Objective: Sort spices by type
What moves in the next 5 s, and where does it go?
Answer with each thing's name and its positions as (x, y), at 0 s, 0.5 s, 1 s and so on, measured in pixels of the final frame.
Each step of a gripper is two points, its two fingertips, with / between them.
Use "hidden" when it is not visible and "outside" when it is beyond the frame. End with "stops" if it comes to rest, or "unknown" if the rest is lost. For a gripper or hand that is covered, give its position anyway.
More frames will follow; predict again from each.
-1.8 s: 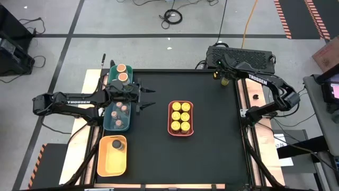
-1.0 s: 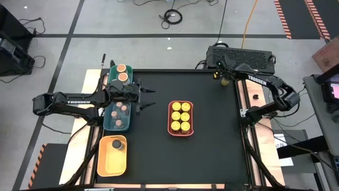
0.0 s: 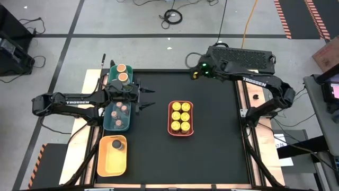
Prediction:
gray-capped jar of yellow-green spice: hidden hidden hidden hidden (156, 108) (156, 108) (156, 108) (156, 108) (156, 108) (156, 109) (152, 118)
left gripper: (155, 91)/(155, 103) (147, 89)/(147, 100) (146, 89)/(147, 100) (146, 89)/(147, 100) (146, 89)/(147, 100) (147, 91)/(149, 103) (152, 95)/(153, 105) (156, 98)/(156, 107) (157, 101)/(156, 110) (158, 104)/(156, 110) (152, 110)/(150, 117)
right gripper: (204, 69)/(200, 75) (170, 85)/(167, 92) (156, 100)/(155, 107) (154, 100)/(152, 109) (151, 92)/(148, 107) (167, 84)/(161, 100) (197, 94)/(193, 103) (198, 96)/(194, 105) stops

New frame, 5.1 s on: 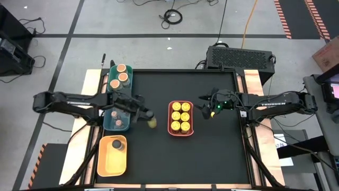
gray-capped jar of yellow-green spice: (151, 119) (133, 141) (115, 154) (117, 154) (118, 153) stops
left gripper: (151, 111)/(149, 118) (135, 135)/(129, 140) (119, 150)/(112, 156) (120, 150)/(114, 158) (122, 150)/(116, 158) (123, 149)/(118, 157) (124, 147)/(118, 158) (126, 144)/(120, 157) (132, 130)/(127, 144) (133, 109)/(130, 122) (129, 88)/(129, 100)
right gripper: (198, 97)/(194, 105) (198, 98)/(193, 105) (190, 102)/(186, 108) (187, 104)/(184, 110) (186, 105)/(183, 111) (186, 106)/(183, 112) (186, 106)/(183, 112) (186, 106)/(183, 112) (186, 105)/(184, 113) (192, 102)/(190, 110) (202, 97)/(200, 103)

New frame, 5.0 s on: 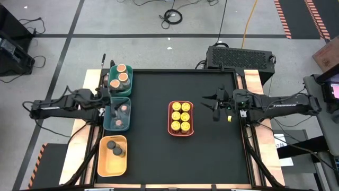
left gripper: (129, 88)/(129, 100) (132, 95)/(133, 106) (134, 99)/(135, 109) (135, 101)/(135, 111) stops
right gripper: (202, 97)/(200, 103) (204, 104)/(202, 106) (208, 106)/(205, 108) (210, 107)/(208, 108) stops

